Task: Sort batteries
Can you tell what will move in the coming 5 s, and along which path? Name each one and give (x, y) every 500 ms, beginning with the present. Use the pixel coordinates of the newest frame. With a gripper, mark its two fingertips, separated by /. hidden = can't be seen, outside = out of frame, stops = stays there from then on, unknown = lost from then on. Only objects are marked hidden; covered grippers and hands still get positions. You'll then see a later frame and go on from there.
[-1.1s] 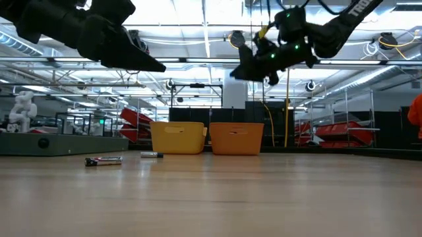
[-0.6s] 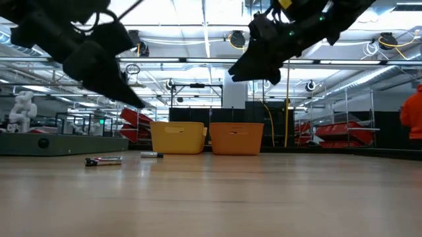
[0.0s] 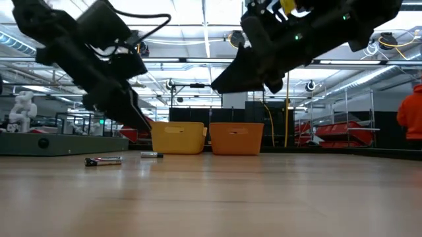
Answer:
silver and black battery: (104, 161) (104, 161) (104, 161) (104, 161) (104, 161) (104, 161) (103, 161) (101, 160) (139, 131) (177, 101) hidden
robot's left gripper: (150, 129)/(148, 130) (155, 152)/(154, 156) (151, 163)/(151, 164) (183, 87)/(184, 87) (177, 85)/(183, 87) (121, 123)/(115, 114) (112, 148)/(108, 146) (107, 169)/(102, 173) (145, 133)/(145, 134) (182, 103)/(184, 104) (182, 60)/(186, 58)
robot's right gripper: (214, 84)/(219, 88) (212, 93)/(218, 97) (217, 92)/(223, 94) (222, 98)/(228, 99) (221, 98)/(227, 99) (225, 103)/(231, 104) (225, 103)/(231, 104) (225, 104)/(231, 105) (225, 104)/(231, 105) (227, 106)/(233, 106) (248, 84)/(251, 87)

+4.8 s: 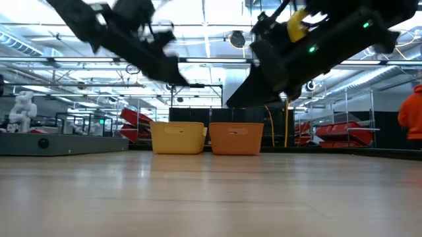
robot's left gripper: (184, 87)/(190, 89) (158, 66)/(160, 64) (131, 66)/(132, 65) (122, 69)/(122, 69) (115, 77)/(115, 77) (113, 82)/(113, 82) stops
robot's right gripper: (228, 104)/(234, 106) (270, 85)/(271, 86) (298, 86)/(298, 86) (310, 68)/(310, 68) (323, 47)/(323, 47) (322, 50)/(322, 50) stops

